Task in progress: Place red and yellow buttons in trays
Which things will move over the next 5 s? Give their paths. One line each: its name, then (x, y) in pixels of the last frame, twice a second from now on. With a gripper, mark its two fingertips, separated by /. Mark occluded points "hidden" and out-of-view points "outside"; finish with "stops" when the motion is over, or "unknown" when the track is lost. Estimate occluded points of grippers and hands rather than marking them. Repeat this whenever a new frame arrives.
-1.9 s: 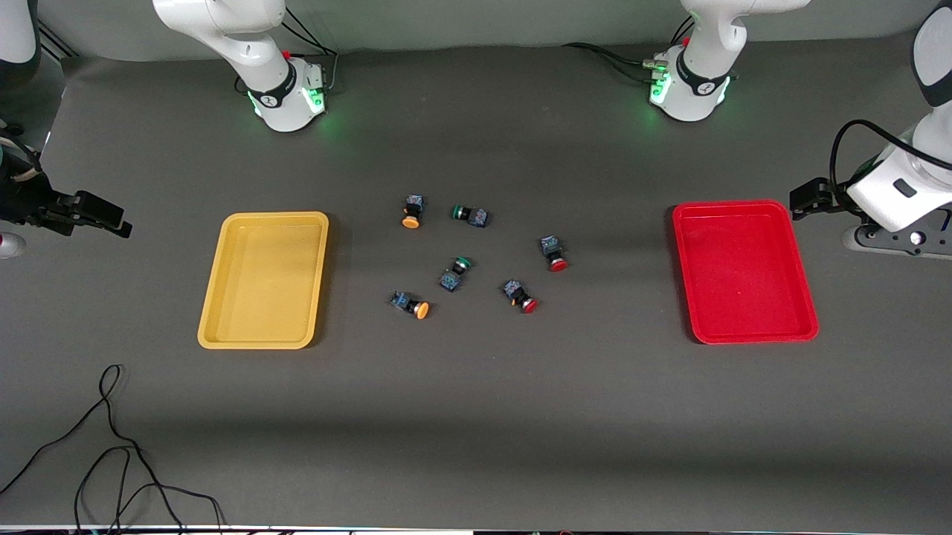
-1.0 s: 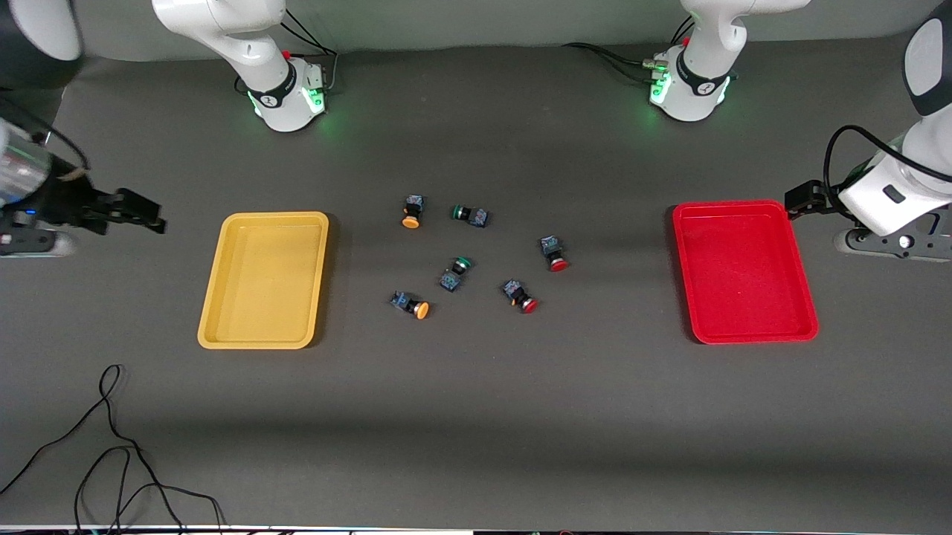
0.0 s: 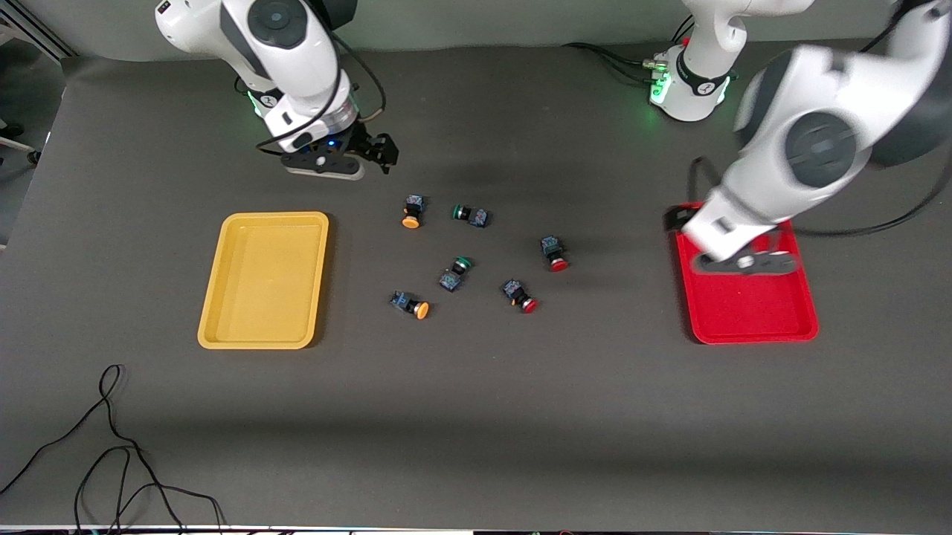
yellow push button: (412, 213) (412, 213) (412, 213) (412, 213) (412, 213) (411, 210) (370, 214) (247, 254) (206, 281) (230, 292) (242, 296)
red push button: (553, 253) hidden hidden hidden hidden hidden (657, 235) (724, 233) (719, 239) (713, 244) hidden
robot's left gripper: (681, 230)/(736, 229) (576, 273)/(620, 263) (546, 271)/(585, 261) (538, 264)/(573, 253) (545, 259)/(560, 255) (570, 255)/(583, 252) (650, 249)/(665, 247) (721, 242)/(735, 242) (714, 246)/(727, 247) (701, 246)/(739, 247) (594, 274)/(638, 263)
robot's right gripper: (340, 166)/(385, 171) (368, 164)/(410, 164) (381, 191)/(419, 191) (389, 211)/(425, 211) (400, 216)/(419, 216) (401, 213)/(418, 214) (365, 211)/(386, 211) (238, 257)/(259, 254) (194, 281)/(215, 279) (224, 297)/(241, 294) (216, 305)/(250, 299)

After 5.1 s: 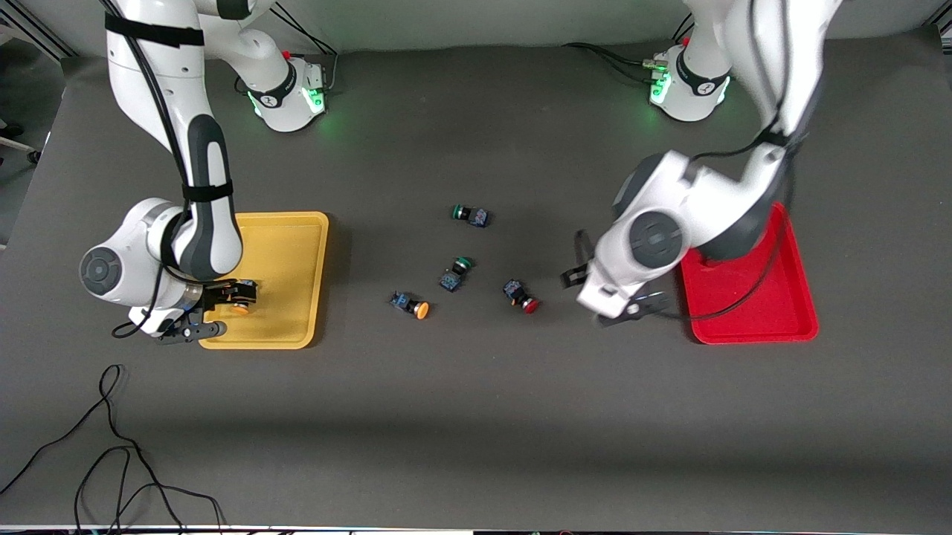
yellow push button: (411, 305) (411, 305) (411, 305) (411, 305) (411, 305) (413, 305) (413, 307) (393, 300) (325, 284) (274, 280) (284, 278)
red push button: (519, 296) hidden hidden hidden (641, 259) (746, 267) (752, 275) stops
robot's left gripper: (579, 279)/(622, 266) (508, 308)/(539, 284) (512, 312)/(539, 293) (532, 305)/(543, 297) (640, 276)/(656, 272) (744, 279)/(760, 281) (748, 286)/(762, 289) (747, 275)/(790, 284) (765, 233)/(823, 237) (778, 235)/(841, 238) (795, 234)/(857, 234)
robot's right gripper: (214, 306)/(251, 300) (210, 302)/(252, 296) (318, 277)/(362, 278) (373, 287)/(413, 271) (366, 317)/(397, 285) (393, 323)/(421, 296) (394, 325)/(413, 308) (401, 305)/(414, 297) (337, 287)/(352, 283) (261, 288)/(275, 286) (274, 287)/(291, 285)

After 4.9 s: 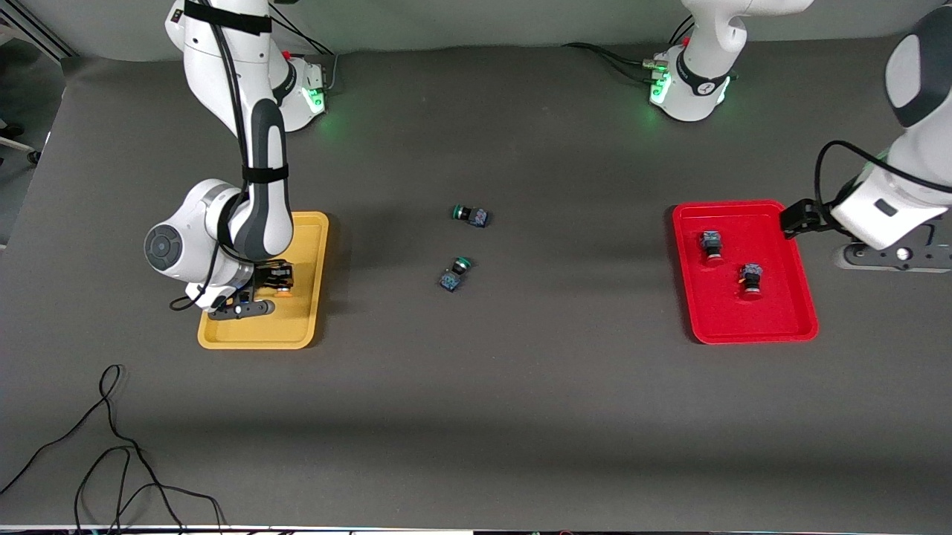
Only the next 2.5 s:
robot's left gripper: (788, 235)/(851, 236) (804, 233)/(869, 233) (823, 234)/(889, 232) stops
robot's right gripper: (276, 285)/(289, 283) (256, 296)/(293, 291) (218, 286)/(263, 280) (171, 268)/(223, 265) (107, 246)/(158, 243) (90, 233)/(143, 230)

